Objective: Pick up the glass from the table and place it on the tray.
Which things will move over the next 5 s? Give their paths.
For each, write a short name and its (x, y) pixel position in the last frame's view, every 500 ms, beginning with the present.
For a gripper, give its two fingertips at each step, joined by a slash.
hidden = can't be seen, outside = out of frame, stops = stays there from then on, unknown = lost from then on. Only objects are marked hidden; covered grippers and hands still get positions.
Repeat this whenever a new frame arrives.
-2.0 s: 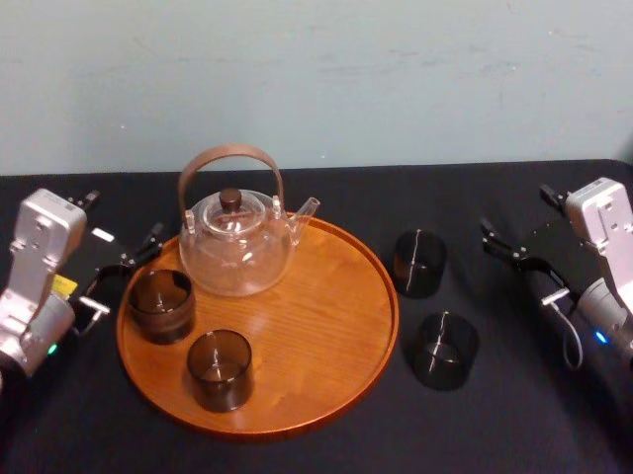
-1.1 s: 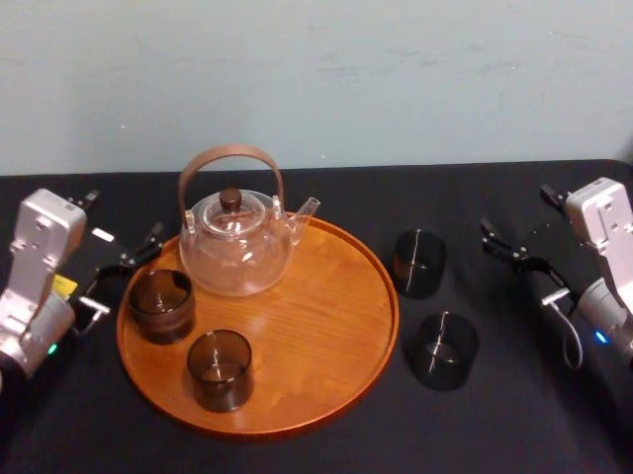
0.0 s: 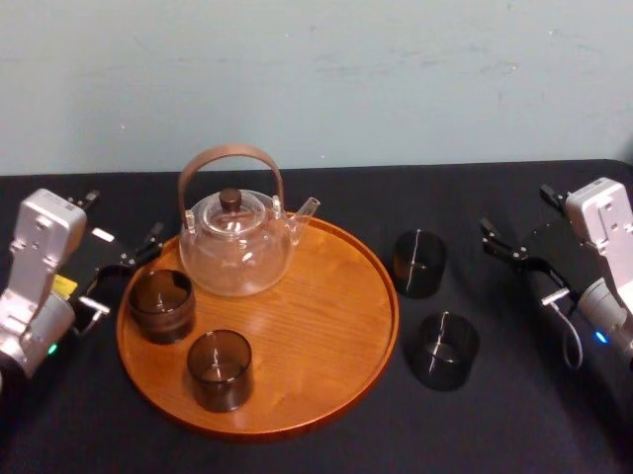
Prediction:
robot's right gripper: (487, 217)/(543, 188) (488, 227)/(542, 196) (497, 256)/(549, 224) (506, 307)/(555, 271) (504, 365)/(544, 320) (491, 386)/(528, 339) (472, 377)/(508, 331) (456, 375)/(491, 330) (447, 362)/(483, 320) (438, 350)/(475, 310) (429, 352)/(464, 313)

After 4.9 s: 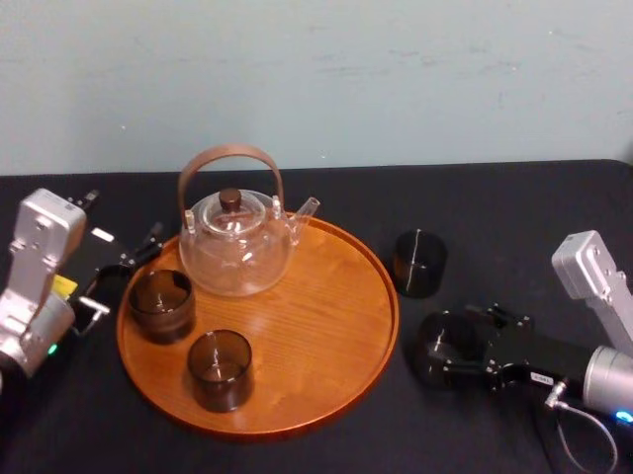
smoky glass cup: (445, 352) (445, 352) (445, 352) (445, 350) (445, 349) (446, 349) (449, 339) (447, 309) (423, 289) (376, 293) (342, 302)
robot's right gripper: (431, 351)/(466, 311) (426, 353)/(461, 314) (425, 350)/(462, 312) (424, 351)/(461, 314) (423, 352)/(459, 314) (424, 349)/(458, 315) (425, 345)/(458, 311) (432, 310)/(465, 274) (409, 287)/(440, 247) (355, 294)/(382, 249) (314, 312)/(338, 266)

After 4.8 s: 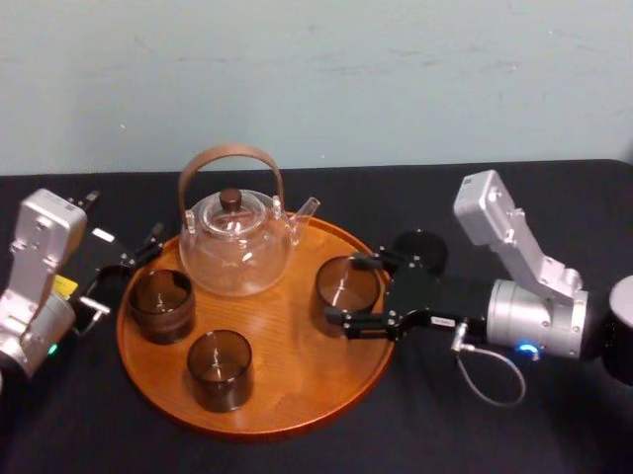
smoky glass cup: (347, 295) (334, 313) (321, 331) (315, 341) (314, 347) stops
robot's right gripper: (328, 305)/(353, 258) (303, 323)/(326, 277) (299, 342)/(321, 296) (295, 349)/(317, 305) (294, 357)/(316, 312) (295, 358)/(317, 312) (294, 360)/(319, 310) (294, 360)/(319, 310) (305, 357)/(330, 307) (331, 368)/(354, 318) (372, 358)/(396, 308)

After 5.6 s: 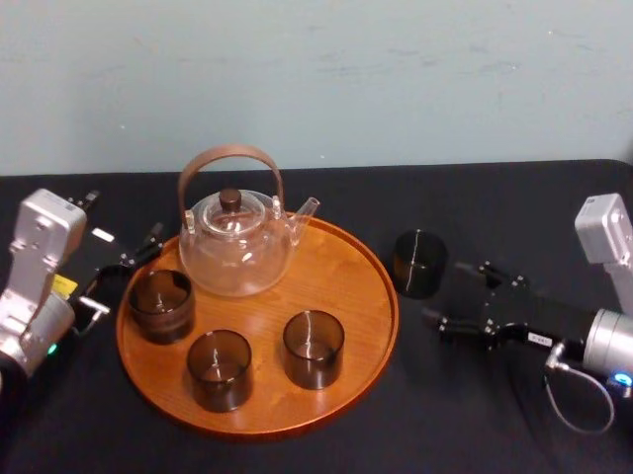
smoky glass cup: (419, 264) (419, 264) (419, 264) (419, 264) (420, 263) (420, 261) (417, 261) (415, 262) (416, 261) (416, 259) (419, 244)
robot's right gripper: (424, 308)/(456, 268) (440, 273)/(480, 245) (430, 263)/(470, 239) (421, 266)/(460, 244) (414, 265)/(453, 244) (408, 264)/(447, 242) (398, 262)/(436, 240) (396, 261)/(435, 239) (398, 259)/(433, 239) (398, 258)/(433, 239) (403, 241)/(438, 219)

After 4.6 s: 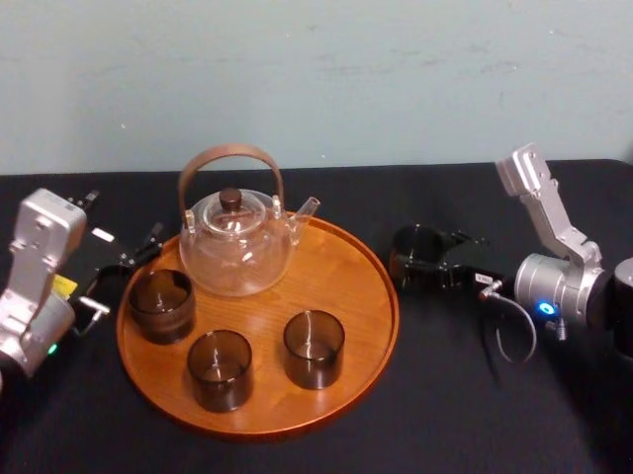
smoky glass cup: (416, 259) (419, 240) (387, 248) (355, 257) (341, 263) (340, 270) (339, 276) stops
robot's right gripper: (399, 255)/(434, 235) (403, 239)/(437, 215) (375, 247)/(406, 218) (336, 260)/(364, 228) (325, 265)/(353, 234) (322, 272)/(351, 242) (323, 278)/(351, 248) (322, 280)/(353, 247) (322, 280)/(353, 247) (333, 283)/(363, 250) (363, 288)/(395, 256)

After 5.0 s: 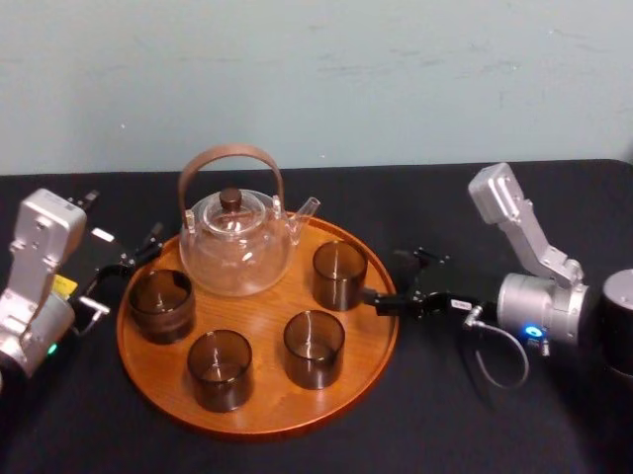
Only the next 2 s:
robot's right gripper: (363, 288)/(395, 256) (397, 272)/(431, 240) (441, 219)/(482, 194) (456, 219)/(501, 196) (455, 218)/(500, 196)

